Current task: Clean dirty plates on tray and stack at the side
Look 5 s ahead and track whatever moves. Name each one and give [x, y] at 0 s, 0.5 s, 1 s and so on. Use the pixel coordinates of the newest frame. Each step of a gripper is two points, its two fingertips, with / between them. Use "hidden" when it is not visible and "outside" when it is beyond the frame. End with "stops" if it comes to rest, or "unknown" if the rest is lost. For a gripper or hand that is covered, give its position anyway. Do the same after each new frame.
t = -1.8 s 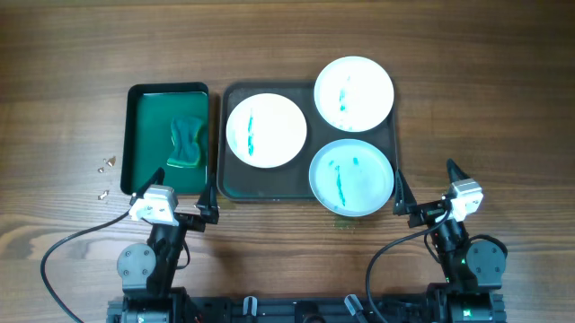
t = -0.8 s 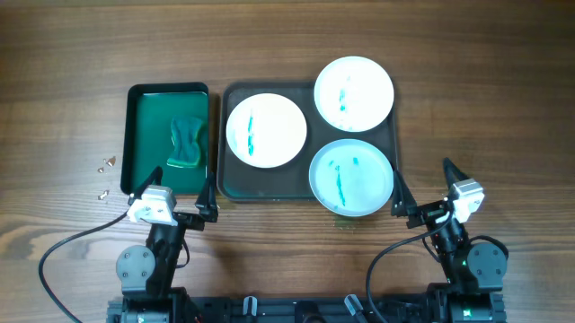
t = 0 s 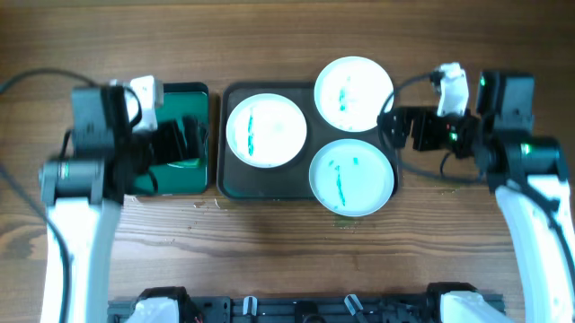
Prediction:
green sponge: [186, 142] [186, 142] [186, 142] [186, 142] [184, 143] [182, 141] [181, 142] [181, 125] [223, 124] [261, 130] [263, 136]
robot's left gripper: [158, 137]/[205, 131] [171, 131]/[213, 121] [157, 135]/[195, 121] [160, 140]/[198, 126] [181, 142]/[196, 139] [177, 139]/[198, 138] [171, 134]/[187, 135] [184, 142]/[184, 142] [244, 102]/[244, 102] [247, 133]/[247, 133] [238, 120]/[238, 120]
robot's right gripper: [379, 120]/[418, 117] [334, 115]/[360, 115] [304, 128]/[314, 130] [301, 131]/[301, 131] stops

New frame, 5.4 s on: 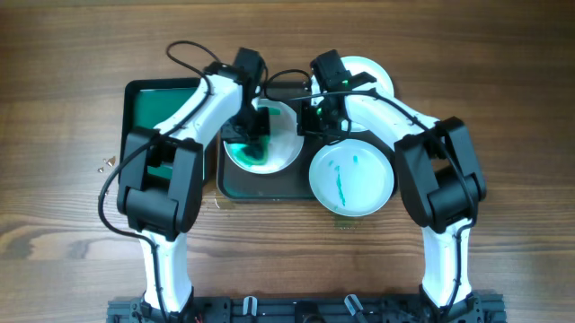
green sponge: [256, 143] [275, 127] [276, 144] [270, 123] [247, 118] [240, 112] [233, 107] [227, 102] [227, 102] [227, 102] [235, 114]
white plate: [264, 136] [267, 128] [264, 135] [265, 130] [265, 133] [276, 118] [286, 103] [292, 97] [276, 129] [273, 139] [272, 132]
robot's left gripper: [258, 144]/[258, 144] [267, 118]/[267, 118] [278, 144]/[278, 144] [262, 117]/[262, 117] [247, 111]/[247, 111] [227, 92]/[227, 92] stops
robot's right gripper: [300, 132]/[300, 132] [302, 130]/[302, 130] [300, 132]/[300, 132] [301, 131]/[301, 131] [301, 135]/[301, 136] [323, 116]/[323, 116] [329, 107]/[329, 107] [321, 103]/[322, 103] [314, 129]/[315, 129] [300, 131]/[316, 132] [305, 127]/[310, 127]

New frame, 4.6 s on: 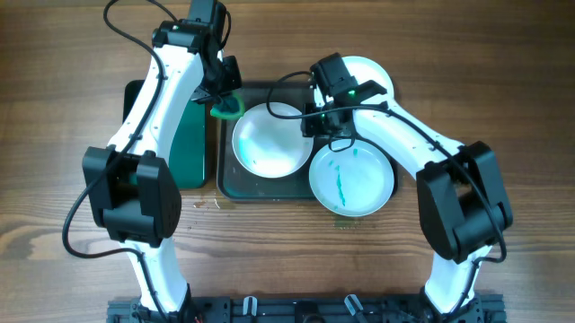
green sponge: [227, 102] [237, 116] [253, 130] [267, 130] [268, 129] [263, 130] [258, 132] [244, 130] [228, 127] stops
white plate: [273, 140] [272, 130] [274, 123] [275, 121] [274, 122] [273, 124] [272, 126] [277, 129] [283, 132] [294, 125] [301, 124]
robot's left gripper: [226, 93]/[226, 93] [230, 95]/[230, 95] [257, 132]/[257, 132] [278, 115]/[278, 115] [250, 113]/[250, 113] [266, 115]/[266, 115] [255, 118]/[255, 118] [263, 131]/[263, 131] [221, 118]/[221, 118] [228, 119]/[228, 119] [228, 118]/[229, 118]
robot's right gripper: [303, 126]/[319, 127] [307, 126]/[307, 126] [309, 129]/[309, 129] [312, 128]/[312, 128] [310, 129]/[310, 129] [310, 129]/[310, 129] [310, 129]/[310, 129] [304, 135]/[305, 135] [307, 137]/[308, 137] [335, 110]/[335, 110] [329, 97]/[330, 97]

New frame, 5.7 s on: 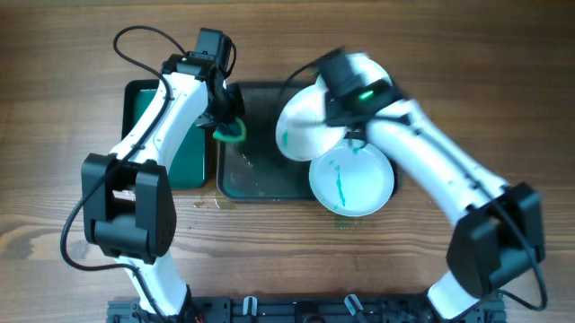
green sponge: [230, 126] [250, 133] [261, 137] [261, 137] [261, 137] [259, 137] [248, 129] [245, 116] [257, 134] [260, 140] [258, 138]
white plate: [311, 123] [393, 123] [443, 125] [444, 127] stops
light blue plate: [351, 178] [351, 178] [351, 178] [351, 178] [351, 178] [341, 174] [297, 154] [282, 140] [278, 138] [274, 139] [270, 143]
robot's left gripper: [229, 118]/[229, 117] [261, 130]/[261, 130] [262, 130]/[262, 130] [262, 129]/[263, 129] [263, 129]/[263, 129] [263, 129]/[263, 128] [244, 119]/[244, 119] [248, 109]/[248, 109] [262, 136]/[262, 136] [295, 135]/[296, 135] [253, 125]/[253, 125]
robot's right gripper: [350, 106]/[351, 106] [462, 109]/[463, 110] [477, 148]/[481, 152] [426, 144]/[438, 152] [388, 177]/[400, 181] [381, 180]/[381, 180] [330, 157]/[331, 157] [316, 145]/[316, 145] [312, 146]/[313, 146] [312, 146]/[312, 146] [307, 146]/[308, 146]

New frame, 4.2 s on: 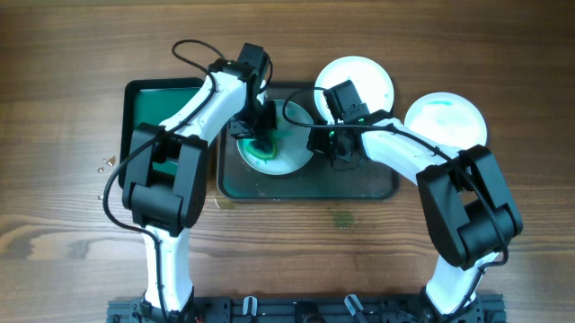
green sponge: [261, 141] [259, 139] [258, 138] [258, 138] [258, 135] [258, 131] [262, 131] [277, 146] [293, 161] [277, 137] [247, 129]
robot's left gripper: [268, 137]/[268, 137] [287, 122]/[287, 122] [259, 141]/[259, 141] [288, 140]/[288, 140] [254, 147]/[254, 147] [296, 135]/[297, 135] [246, 125]/[246, 125] [263, 152]/[263, 152] [302, 162]/[302, 162] [277, 126]/[277, 126] [242, 119]/[242, 119]

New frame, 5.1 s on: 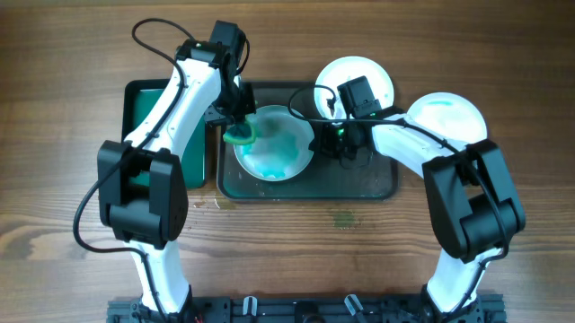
green sponge: [240, 128] [238, 127] [244, 129] [248, 130] [248, 129] [249, 127] stops
light blue plate: [274, 143] [304, 134] [334, 118] [350, 99] [373, 97] [407, 107] [441, 117] [446, 123] [445, 127] stops
white plate: [354, 93] [354, 93] [354, 93] [354, 93] [354, 93] [354, 93] [354, 93] [354, 93] [354, 93] [349, 104] [340, 123]
robot's left gripper: [241, 120]/[241, 120] [237, 119]/[237, 119] [247, 122]/[247, 122] [249, 122]/[249, 122] [249, 121]/[249, 121] [250, 119]/[250, 119] stops
robot's right gripper: [311, 147]/[312, 147] [330, 144]/[330, 144] [382, 120]/[382, 120] [379, 103]/[380, 103] [373, 100]/[374, 100] [381, 123]/[382, 123] [482, 134]/[483, 135] [474, 136]/[484, 146] [400, 81]/[425, 90] [382, 114]/[392, 119] [374, 135]/[374, 135]

